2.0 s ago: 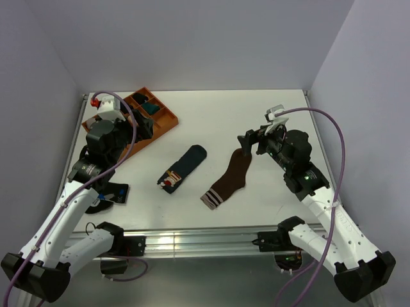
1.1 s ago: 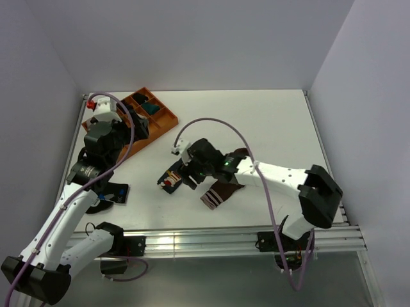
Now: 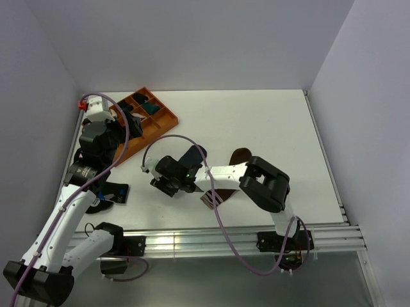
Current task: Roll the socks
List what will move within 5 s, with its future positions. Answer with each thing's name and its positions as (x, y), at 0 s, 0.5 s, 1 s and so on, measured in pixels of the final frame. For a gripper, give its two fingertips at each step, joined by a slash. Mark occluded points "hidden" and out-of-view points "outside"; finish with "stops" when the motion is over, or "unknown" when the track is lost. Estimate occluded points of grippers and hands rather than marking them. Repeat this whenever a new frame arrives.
navy patterned sock: (183, 169) (182, 169) (186, 169) (196, 174) (203, 173) (206, 171) (207, 171) (207, 170) (196, 165) (189, 165) (191, 168)
robot's left gripper: (115, 124)/(138, 117) (116, 124)/(138, 118) (117, 127)/(139, 120) (145, 150)/(151, 147) (173, 166)/(178, 166) (189, 169)/(195, 170) (195, 168)/(203, 170) (202, 172)/(203, 172) (189, 170)/(189, 170) (180, 170)/(180, 170) (172, 168)/(177, 167)
robot's right gripper: (164, 190)/(168, 183) (161, 193)/(165, 185) (171, 191)/(172, 190) (194, 196)/(194, 195) (197, 194)/(198, 194) (202, 192)/(202, 191) (203, 190)/(203, 190) (204, 190)/(205, 190) (199, 184)/(199, 184) (195, 186)/(195, 186) (198, 190)/(198, 190)

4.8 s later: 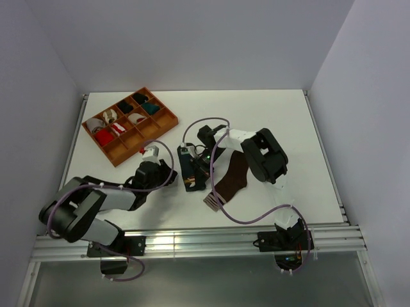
navy patterned sock: (190, 168) (192, 169) (192, 169) (192, 169) (193, 167) (193, 165) (193, 168) (196, 171) stops
robot's left gripper: (173, 172)/(176, 172) (183, 175)/(187, 176) (189, 184)/(195, 186) (190, 187)/(193, 188) (193, 183)/(193, 183) (193, 182)/(193, 182) (191, 185)/(191, 185) (192, 191)/(192, 191) stops
robot's right gripper: (197, 189)/(197, 189) (197, 192)/(197, 191) (197, 192)/(197, 191) (197, 192)/(197, 191) (197, 189)/(200, 186) (209, 174)/(213, 169) (210, 190)/(210, 182) (201, 200)/(200, 192) (200, 205)/(198, 198) (198, 200)/(196, 193) (198, 199)/(197, 195)

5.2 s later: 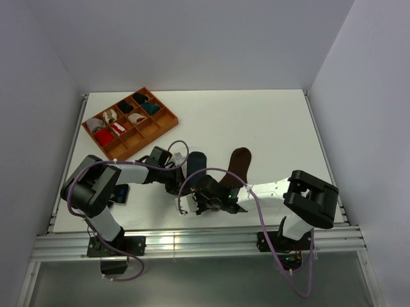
navy patterned sock: (196, 173) (195, 173) (197, 175) (202, 174) (203, 174) (204, 174) (205, 173) (204, 170) (202, 169) (203, 171) (203, 174)
brown sock with striped cuff: (229, 180) (229, 180) (231, 180) (231, 180) (231, 180) (232, 180) (233, 179) (235, 178) (241, 174) (258, 165) (259, 164)
robot's left gripper: (191, 194)/(192, 194) (187, 190)/(189, 188) (184, 188)/(185, 187) (188, 181)/(192, 180) (198, 183)/(203, 184) (202, 188)/(206, 189) (205, 186)/(205, 186) (203, 182)/(203, 182) (202, 181)/(202, 181) (202, 185)/(202, 185) (202, 187)/(202, 187)
robot's right gripper: (197, 198)/(197, 196) (194, 192)/(194, 191) (199, 195)/(198, 194) (204, 193)/(204, 193) (205, 192)/(206, 191) (207, 191)/(207, 191) (207, 189)/(210, 187) (219, 181)/(222, 178) (233, 180)/(236, 178) (252, 169)/(256, 166) (242, 154)/(246, 149)

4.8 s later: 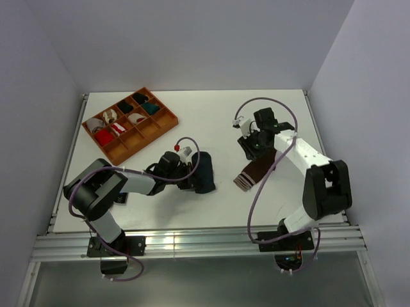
navy patterned sock: (203, 173) (204, 175) (204, 180) (206, 184) (208, 185) (209, 185) (208, 185) (211, 185) (214, 184) stops
robot's left gripper: (202, 186)/(202, 186) (202, 189)/(202, 189) (202, 194)/(202, 194) (203, 198)/(203, 198) (204, 200)/(204, 200) (203, 200)/(203, 200) (202, 200)/(203, 200) (199, 195)/(201, 193) (199, 183)/(202, 182) (205, 185)/(210, 186) (211, 186)/(216, 188)
robot's right gripper: (247, 158)/(252, 154) (231, 163)/(234, 156) (220, 178)/(221, 168) (218, 191)/(218, 181) (213, 206)/(211, 195) (212, 211)/(209, 201) (210, 204)/(210, 202) (217, 200)/(217, 199) (219, 197)/(219, 196) stops

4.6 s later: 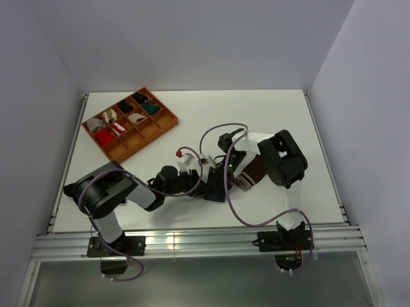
robot's left gripper: (207, 187)/(211, 188) (211, 188)/(215, 190) (212, 191)/(216, 193) (214, 193)/(217, 195) (219, 195)/(219, 195) (221, 195)/(221, 195) (213, 200)/(213, 200) (213, 200)/(213, 200) (213, 200)/(213, 200) (211, 200)/(212, 199) (209, 198)/(211, 195)
robot's right gripper: (220, 198)/(220, 197) (221, 197)/(221, 197) (223, 195)/(223, 195) (225, 196)/(225, 196) (228, 196)/(229, 195) (230, 191)/(234, 186) (233, 191)/(235, 181) (227, 209)/(225, 196) (223, 208)/(221, 196) (221, 202)/(221, 198) (221, 200)/(221, 197)

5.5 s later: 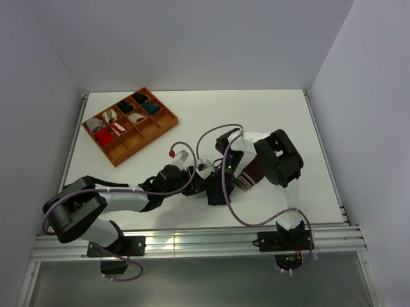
robot's left gripper: (205, 186)/(210, 185) (208, 189)/(214, 192) (212, 195)/(217, 198) (217, 196)/(217, 196) (216, 198)/(216, 198) (214, 198)/(214, 198) (216, 197)/(216, 197) (216, 197)/(216, 197) (211, 199)/(214, 197) (208, 196)/(211, 194) (190, 195)/(194, 191)
robot's right gripper: (223, 201)/(223, 200) (223, 201)/(224, 199) (224, 200)/(224, 199) (226, 201)/(228, 197) (227, 187)/(229, 178) (232, 200)/(232, 187) (229, 210)/(226, 196) (225, 204)/(224, 195) (223, 201)/(222, 199) (222, 198)/(222, 196) (222, 198)/(222, 196)

